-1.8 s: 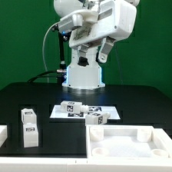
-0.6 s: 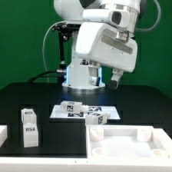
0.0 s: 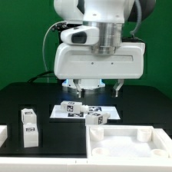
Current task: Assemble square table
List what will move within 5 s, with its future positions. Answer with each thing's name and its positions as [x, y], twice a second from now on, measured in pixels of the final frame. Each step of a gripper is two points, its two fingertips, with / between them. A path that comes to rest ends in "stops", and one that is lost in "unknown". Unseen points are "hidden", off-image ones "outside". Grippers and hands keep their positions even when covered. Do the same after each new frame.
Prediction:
white table leg: [97, 119] [97, 119] [97, 119] [97, 119] [97, 119] [97, 119] [97, 119] [97, 119] [98, 118] [100, 116] [102, 114]
gripper: [84, 96]/[110, 96] [85, 97]/[113, 98] [78, 107]/[100, 108] [78, 108]/[97, 110] [85, 107]/[105, 110] [84, 109]/[103, 111] [82, 116]/[102, 116] [82, 115]/[102, 116] [85, 118]/[104, 121] [88, 118]/[100, 120] [96, 112]/[105, 113]

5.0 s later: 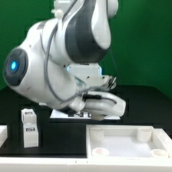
white table leg: [102, 114] [107, 107] [127, 92] [125, 98] [149, 105] [146, 109] [148, 115] [156, 125] [161, 128] [161, 130] [161, 132]
gripper: [96, 112]/[105, 113] [100, 107]/[110, 106] [119, 87]/[132, 86] [118, 91]/[131, 90] [143, 97]/[158, 95] [137, 102]/[151, 101] [142, 106]/[156, 106] [150, 117]/[164, 117] [154, 117]/[168, 117] [154, 119]/[168, 119] [154, 124]/[168, 124]

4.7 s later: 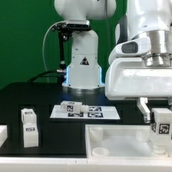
white table leg: [161, 131] [161, 133] [161, 135] [161, 134] [160, 134] [160, 134] stops
gripper: [154, 121]/[168, 121] [154, 125]/[168, 125] [153, 126]/[169, 126] [148, 124]/outside [143, 129]/outside [151, 128]/[166, 127] [152, 129]/[167, 130] [152, 129]/[163, 132] [155, 129]/[161, 132] [151, 125]/outside [142, 128]/outside

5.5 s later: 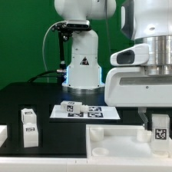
gripper: [151, 130]/[170, 130] [152, 129]/[166, 131] [153, 129]/[159, 133] [151, 124]/[169, 132] [145, 125]/outside [145, 128]/outside [153, 128]/[169, 129] [154, 128]/[165, 132] [152, 127]/[166, 133] [147, 129]/outside [145, 129]/outside

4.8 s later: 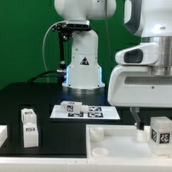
gripper: [145, 129]/outside [146, 129]/outside [154, 129]/[170, 131] [152, 127]/[161, 132] [148, 126]/[164, 134] [146, 125]/outside [146, 127]/outside [156, 127]/[170, 130] [164, 127]/[170, 132] [168, 129]/[170, 134] [154, 128]/outside

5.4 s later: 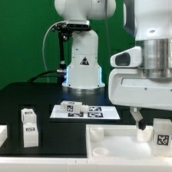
gripper: [147, 129]/outside [150, 130]/outside [151, 130]/[166, 132] [152, 127]/[158, 132] [153, 126]/[154, 131] [155, 125]/[152, 130] [149, 106]/[147, 114] [147, 103]/[144, 111] [133, 101]/[129, 108] [130, 101]/[126, 108] [105, 100]/[96, 105]

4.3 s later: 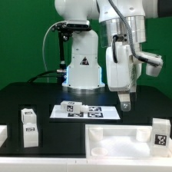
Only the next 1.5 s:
gripper: [132, 101]/[128, 108] [113, 102]/[106, 107] [106, 100]/[97, 105] [93, 101]/[91, 105]

